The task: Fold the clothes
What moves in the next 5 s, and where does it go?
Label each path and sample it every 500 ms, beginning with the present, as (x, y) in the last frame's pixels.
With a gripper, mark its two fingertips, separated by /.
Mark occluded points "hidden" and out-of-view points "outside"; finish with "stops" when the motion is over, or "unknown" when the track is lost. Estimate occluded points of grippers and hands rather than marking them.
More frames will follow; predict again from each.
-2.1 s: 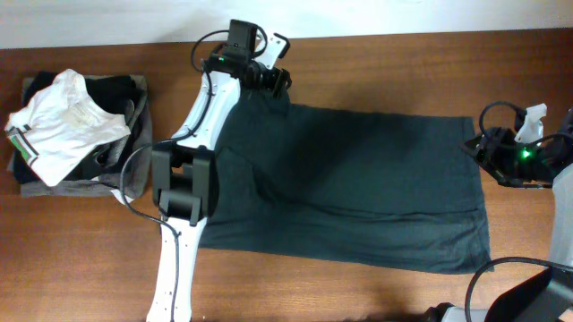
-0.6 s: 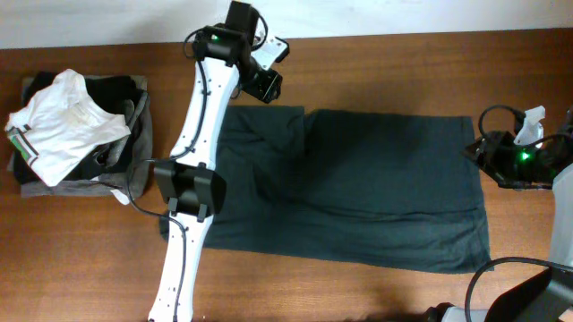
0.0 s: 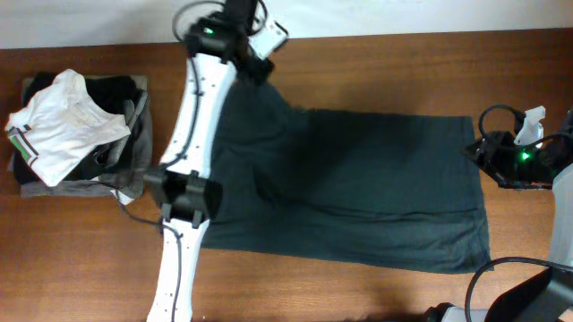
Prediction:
dark green T-shirt: (331, 183) (331, 185) (331, 185) (327, 197) (321, 209) (319, 213) (325, 207) (338, 195) (338, 195) (338, 195) (322, 185)
robot's left gripper: (263, 76)/(263, 76) (233, 96)/(233, 96) (233, 96)/(233, 96) (208, 89)/(208, 89) (198, 175)/(198, 175) (182, 175)/(187, 175) (195, 147)/(212, 149) (234, 154)/(253, 161) (279, 203)/(285, 206) (244, 182)/(244, 182) (233, 162)/(233, 162)
robot's right gripper: (462, 149)/(475, 161) (459, 137)/(476, 148) (452, 118)/(464, 123) (476, 136)/(476, 136) (465, 211)/(465, 211) (478, 217)/(496, 224) (465, 213)/(474, 219) (496, 131)/(515, 147) (504, 124)/(525, 140) stops

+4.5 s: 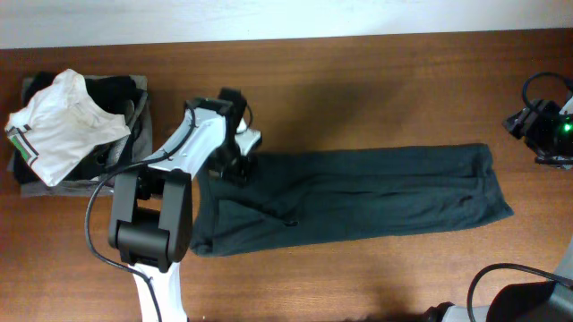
dark green T-shirt: (338, 195) (322, 185) (306, 175) (302, 174) (303, 173) (304, 172) (305, 171) (305, 171) (308, 171) (269, 172) (309, 193)
robot's left gripper: (244, 182)/(244, 182) (233, 162)/(233, 162) (184, 118)/(195, 117) (170, 102)/(192, 102) (146, 81)/(172, 80) (145, 83)/(171, 83) (146, 98)/(173, 97) (181, 150)/(214, 146) (246, 171)/(253, 168) (255, 138)/(255, 138) (323, 173)/(324, 173)
robot's right gripper: (504, 122)/(525, 139) (503, 123)/(525, 141) (458, 155)/(490, 172) (429, 178)/(434, 181) (451, 134)/(451, 134) (320, 153)/(331, 153) (341, 184)/(342, 184) (349, 152)/(366, 154) (352, 156)/(369, 160) (352, 156)/(369, 159) (371, 161)/(395, 167)

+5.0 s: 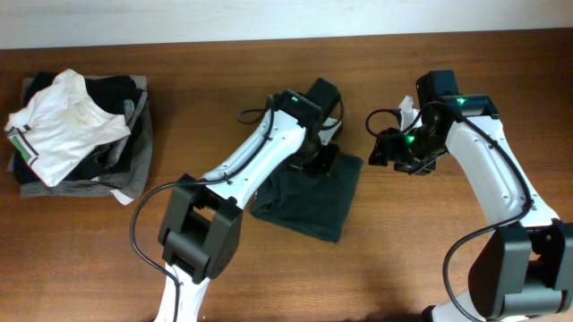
dark green T-shirt: (309, 193) (309, 189) (312, 188) (323, 194) (326, 192) (332, 194) (325, 181) (120, 114) (77, 108) (73, 114) (71, 117)
robot's left gripper: (323, 173)/(324, 173) (325, 185)/(330, 187) (298, 190)/(298, 190) (291, 172)/(291, 172) (264, 226)/(264, 226) (287, 172)/(305, 167) (306, 165)/(307, 164) (67, 68)/(68, 66) outside/(9, 118) (80, 131)/(80, 131) (26, 85)/(105, 107)
robot's right gripper: (371, 161)/(395, 167) (378, 184)/(388, 187) (376, 183)/(386, 187) (355, 181)/(371, 187) (359, 234)/(362, 236) (361, 183)/(371, 187) (370, 186)/(377, 190) (380, 154)/(388, 157) (380, 153)/(388, 157) (378, 152)/(385, 156) (414, 122)/(467, 113)

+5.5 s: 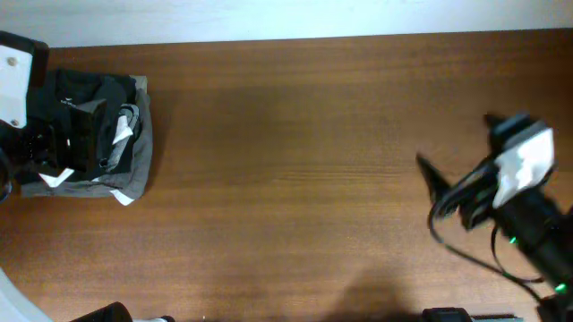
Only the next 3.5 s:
robot's left gripper: (27, 84)/(105, 106) (25, 85)/(104, 107) (29, 86)/(107, 105) (164, 105)/(221, 140) (184, 192)/(232, 215) (191, 199)/(235, 222) stops
robot's right gripper: (420, 151)/(482, 116) (373, 220)/(414, 197) stops

